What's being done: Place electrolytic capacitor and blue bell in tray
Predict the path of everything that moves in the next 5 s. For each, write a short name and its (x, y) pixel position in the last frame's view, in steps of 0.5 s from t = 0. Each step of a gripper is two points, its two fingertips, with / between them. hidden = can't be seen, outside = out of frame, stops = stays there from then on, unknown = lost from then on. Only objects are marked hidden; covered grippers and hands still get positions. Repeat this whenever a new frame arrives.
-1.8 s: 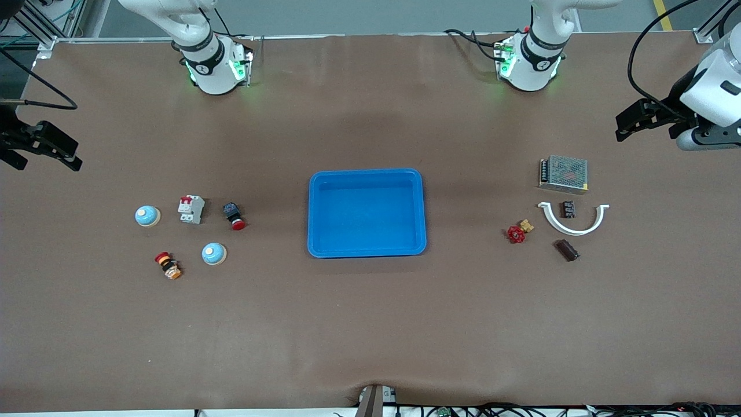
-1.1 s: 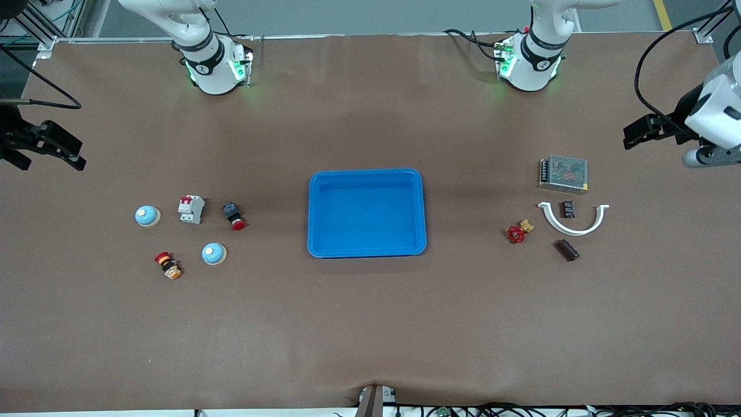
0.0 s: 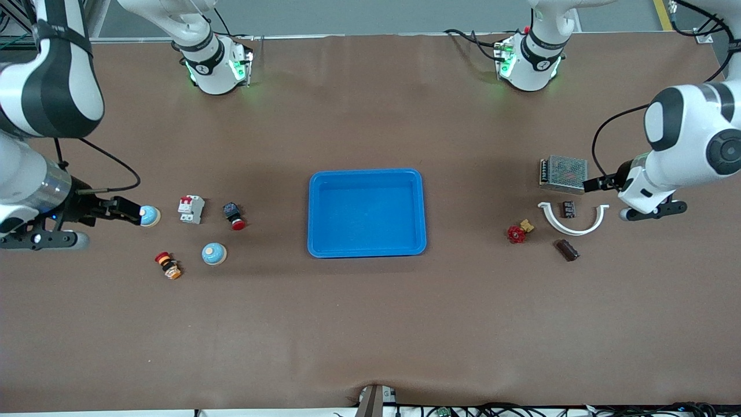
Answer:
black electrolytic capacitor: (568, 210) (568, 210) (568, 210) (568, 210) (566, 208) (541, 208) (481, 210) (425, 214) hidden hidden hidden
robot's left gripper: (587, 188)/(620, 182) (568, 206)/(595, 201) (563, 208)/(583, 205) (564, 210)/(574, 209) (570, 206)/(581, 205) (537, 208)/(549, 206) (479, 208)/(489, 203) (424, 212)/(433, 205) (401, 205)/(408, 197) (393, 198)/(398, 189) (388, 211)/(402, 186)
robot's right gripper: (96, 222)/(138, 221) (117, 240)/(156, 239) (149, 254)/(184, 252) (159, 259)/(193, 254) (176, 259)/(209, 253) (186, 255)/(217, 248) (191, 257)/(221, 248) (193, 259)/(223, 250) (196, 260)/(225, 252) stops

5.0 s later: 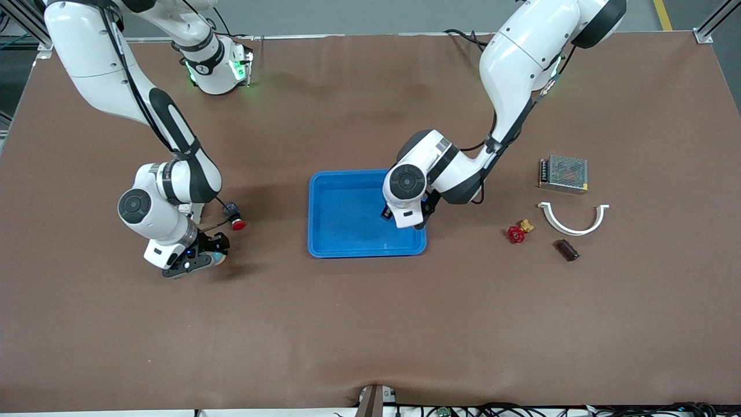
blue bell: (213, 254) (213, 254) (210, 254) (238, 242) (290, 218) (336, 197) (340, 193) (344, 190) stops
dark brown electrolytic capacitor: (567, 250) (567, 250) (567, 250) (567, 250) (567, 250) (567, 250) (567, 250) (567, 250) (567, 250) (560, 254) (528, 256)
robot's left gripper: (388, 210)/(402, 185) (414, 233)/(429, 206) (478, 247)/(500, 221) (549, 247)/(574, 228) (568, 251)/(587, 239) (570, 252)/(583, 244) (568, 254)/(582, 245) (564, 257)/(578, 247) (565, 257)/(573, 251) (560, 262)/(568, 256) (529, 264)/(537, 257)
robot's right gripper: (201, 260)/(225, 252) (203, 260)/(223, 253) (199, 259)/(220, 253) (228, 243)/(250, 242) (277, 217)/(299, 220) (327, 193)/(348, 197) (332, 193)/(352, 197) (336, 187)/(356, 190) (336, 187)/(355, 189) (330, 187)/(358, 191) (314, 187)/(344, 192)

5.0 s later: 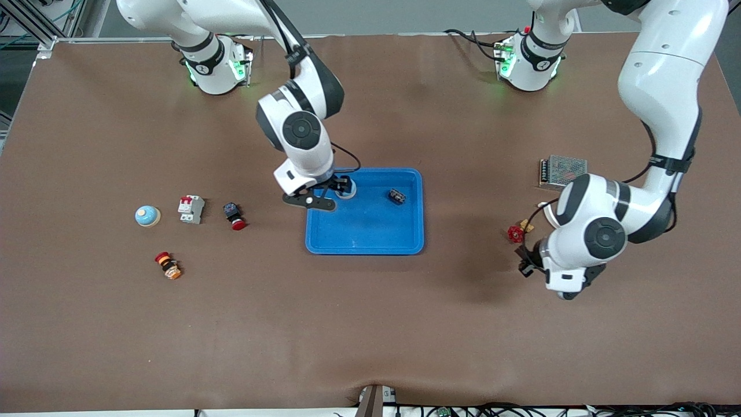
dark brown electrolytic capacitor: (526, 256) (475, 248) (429, 239) (402, 234) (394, 228) stops
robot's left gripper: (526, 263)/(533, 256) (471, 254)/(478, 246) (427, 247)/(433, 238) (400, 241)/(405, 232) (393, 235)/(397, 226) (393, 231)/(401, 217) (400, 244)/(416, 217) (445, 256)/(470, 232) (509, 250)/(545, 232) (561, 227)/(604, 214) (602, 200)/(652, 195)
robot's right gripper: (311, 187)/(342, 192) (233, 202)/(269, 199) (155, 226)/(191, 214) (104, 228)/(138, 212) (100, 225)/(129, 208) (107, 229)/(135, 212) (115, 226)/(143, 210) (122, 227)/(149, 211) (130, 226)/(156, 211) (131, 224)/(156, 208) (138, 223)/(156, 211)

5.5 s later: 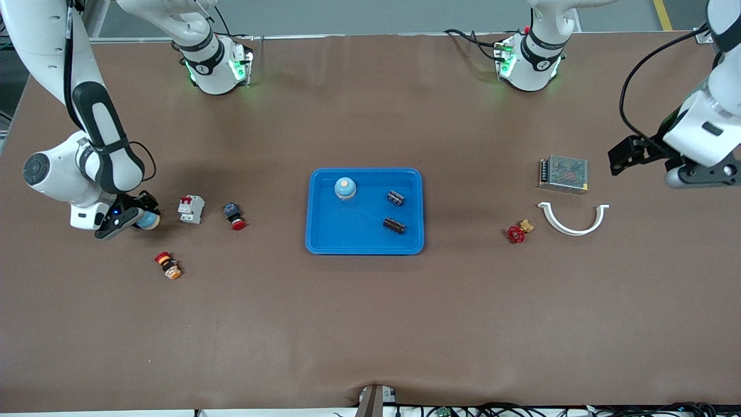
blue bell: (147, 218) (148, 221) (148, 224) (193, 216) (249, 217) (287, 222) (318, 226) (334, 225) (340, 225) stops
robot's left gripper: (615, 170)/(665, 167) (612, 143)/(662, 141) (625, 133)/(677, 133) (622, 129)/(673, 128) (622, 130)/(673, 128) (621, 128)/(671, 127) stops
robot's right gripper: (140, 224)/(157, 212) (139, 236)/(156, 223) (137, 230)/(159, 218) (184, 217)/(209, 209) (240, 215)/(266, 212) (283, 220)/(308, 220) (313, 223)/(336, 225) (321, 223)/(343, 225) (328, 223)/(349, 224) (330, 224)/(351, 225) (326, 220)/(356, 221)

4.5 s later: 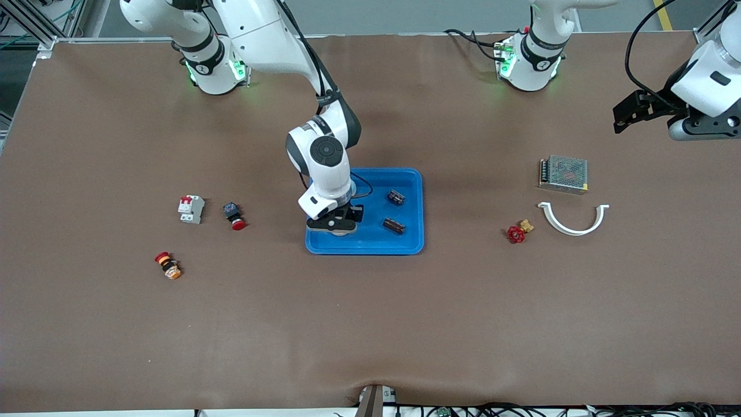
robot's right gripper: (329, 223)/(351, 224) (326, 218)/(356, 220) (310, 192)/(344, 192) (265, 159)/(303, 157) (185, 157)/(226, 156) (100, 171)/(142, 171) (61, 183)/(106, 184) (58, 183)/(104, 183) (52, 175)/(98, 176) (38, 173)/(86, 175) (33, 171)/(82, 172)

